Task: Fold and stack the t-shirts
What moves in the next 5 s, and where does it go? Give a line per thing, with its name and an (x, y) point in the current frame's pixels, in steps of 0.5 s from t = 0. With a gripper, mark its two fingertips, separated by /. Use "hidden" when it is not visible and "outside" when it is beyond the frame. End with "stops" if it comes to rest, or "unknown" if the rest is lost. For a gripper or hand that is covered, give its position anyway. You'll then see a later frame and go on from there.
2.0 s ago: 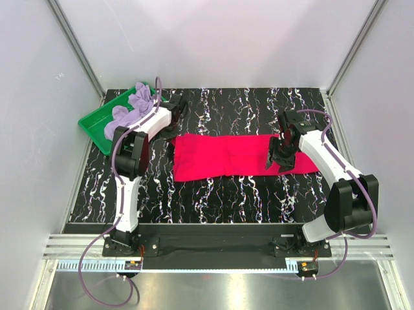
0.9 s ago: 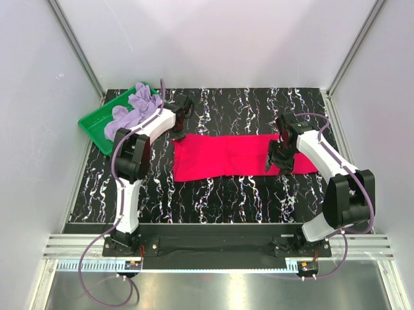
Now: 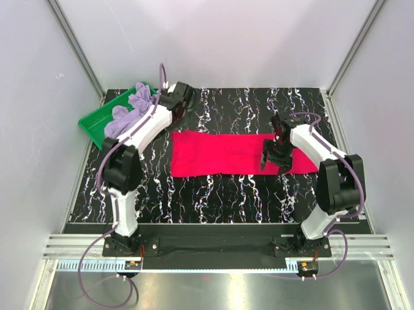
red t-shirt: (243, 154) (243, 154) (243, 154) (243, 154) (245, 156) (248, 163) (241, 171) (238, 174) (240, 171) (248, 159) (248, 159)
robot's left gripper: (174, 127)/(188, 125) (190, 148)/(207, 135) (193, 167)/(207, 153) (194, 170)/(207, 157) (193, 161)/(209, 151) (199, 141)/(214, 130) (203, 126)/(216, 116) (155, 118)/(173, 108) (154, 171)/(172, 163) (168, 176)/(186, 170) (216, 194)/(233, 190)
robot's right gripper: (262, 171)/(277, 174) (251, 142)/(270, 143) (248, 148)/(264, 141) (250, 152)/(265, 143) (250, 157)/(267, 152) (234, 172)/(253, 176) (213, 154)/(233, 157) (226, 135)/(239, 134) (221, 137)/(234, 135) (237, 116)/(253, 118) (262, 134)/(283, 137)

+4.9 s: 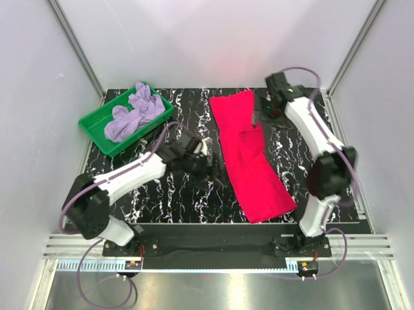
red t-shirt: (248, 159) (248, 159) (248, 159) (248, 159) (247, 159) (241, 161) (234, 165) (233, 166) (233, 165) stops
robot's left gripper: (208, 189)/(225, 185) (230, 222)/(248, 213) (244, 225)/(255, 215) (247, 226)/(254, 219) (247, 218)/(247, 218) (216, 221)/(216, 221) (203, 227)/(203, 227) (208, 224)/(208, 224) (209, 224)/(209, 224) (210, 208)/(210, 208) (208, 204)/(208, 204)
robot's right gripper: (255, 128)/(276, 130) (270, 148)/(292, 153) (275, 151)/(298, 156) (278, 154)/(301, 158) (277, 158)/(299, 163) (258, 182)/(277, 190) (256, 206)/(270, 215) (254, 221)/(267, 228) (249, 219)/(259, 223) (242, 192)/(244, 193) (244, 194)/(258, 199)

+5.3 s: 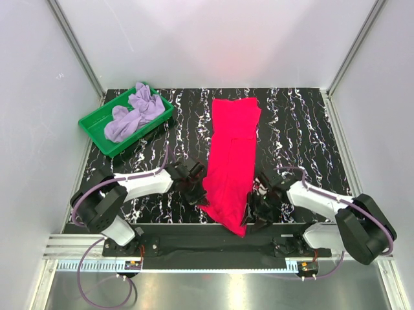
red t-shirt: (231, 165) (231, 165) (231, 165) (230, 169) (231, 157) (233, 146) (234, 144) stops
robot's left gripper: (208, 204)/(208, 204) (208, 204)/(208, 204) (205, 208)/(205, 208) (195, 224)/(195, 224) (207, 190)/(207, 190) (209, 161)/(209, 161) (214, 150)/(214, 150) (215, 146)/(215, 146) (205, 127)/(215, 124) (213, 149)/(217, 148) (209, 181)/(211, 181)
robot's right gripper: (241, 225)/(252, 229) (239, 228)/(245, 232) (240, 229)/(240, 229) (246, 231)/(246, 231) (247, 200)/(247, 200) (251, 164)/(251, 164) (252, 159)/(252, 159) (252, 156)/(252, 156) (255, 135)/(263, 142) (258, 157)/(261, 159) (244, 184)/(244, 184)

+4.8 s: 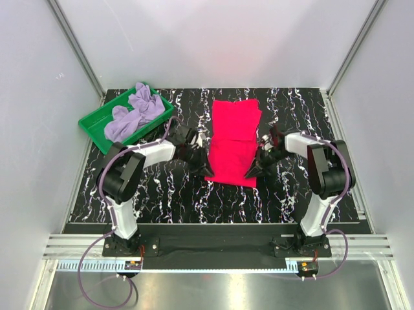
robot's left gripper: (212, 175)/(214, 175) (203, 189)/(205, 188) (200, 184)/(211, 181) (201, 183)/(212, 178) (204, 183)/(211, 179) (206, 182)/(208, 181) (207, 181)/(207, 181) (203, 182)/(213, 177) (208, 180)/(208, 180) stops
robot's right gripper: (246, 176)/(246, 177) (247, 188)/(247, 188) (250, 183)/(259, 190) (250, 184)/(259, 191) (249, 184)/(256, 190) (249, 184)/(255, 190) stops

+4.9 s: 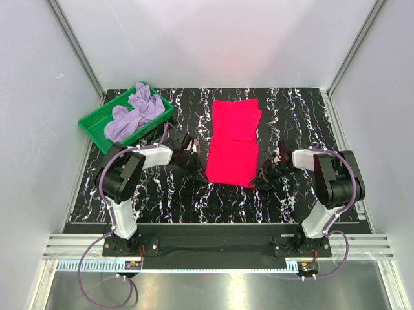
red t-shirt: (234, 143) (234, 143) (231, 150) (229, 152) (230, 145) (230, 144) (229, 142) (228, 141) (229, 138) (231, 132) (231, 133)
robot's left gripper: (207, 181)/(207, 181) (207, 181)/(207, 181) (204, 184)/(204, 184) (200, 194)/(200, 194) (206, 144)/(206, 144) (208, 129)/(208, 129) (199, 109)/(205, 105) (218, 123)/(221, 122) (217, 123)/(218, 122) (209, 118)/(212, 116) (220, 136)/(221, 135)
robot's right gripper: (250, 185)/(253, 188) (251, 186)/(253, 188) (251, 189)/(251, 189) (255, 199)/(255, 199) (255, 146)/(255, 146) (252, 126)/(252, 126) (248, 109)/(252, 112) (242, 124)/(244, 126) (239, 126)/(239, 126) (247, 112)/(249, 115) (241, 137)/(241, 137)

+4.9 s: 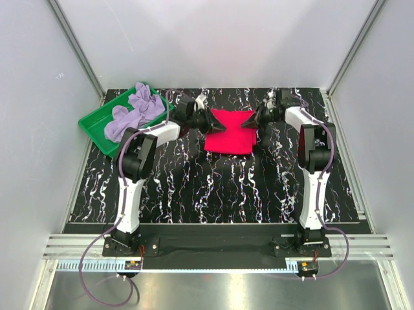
red t-shirt: (231, 132) (232, 134) (232, 134) (232, 134) (231, 131) (261, 121) (288, 113) (299, 109) (304, 106) stops
robot's left gripper: (224, 129)/(225, 128) (210, 141)/(212, 140) (194, 144)/(198, 143) (183, 166)/(187, 166) (180, 164)/(183, 164) (178, 172)/(181, 171) (177, 181)/(180, 181) (176, 183)/(179, 183) (176, 184)/(179, 184) (176, 182)/(179, 182) (177, 174)/(180, 173)
robot's right gripper: (242, 126)/(242, 126) (246, 146)/(246, 146) (252, 127)/(265, 136) (249, 130)/(260, 137) (244, 134)/(245, 134) (275, 116)/(275, 116) (310, 106)/(310, 106) (313, 104)/(313, 104) (323, 104)/(323, 104) (317, 103)/(332, 105) (332, 84)/(353, 88)

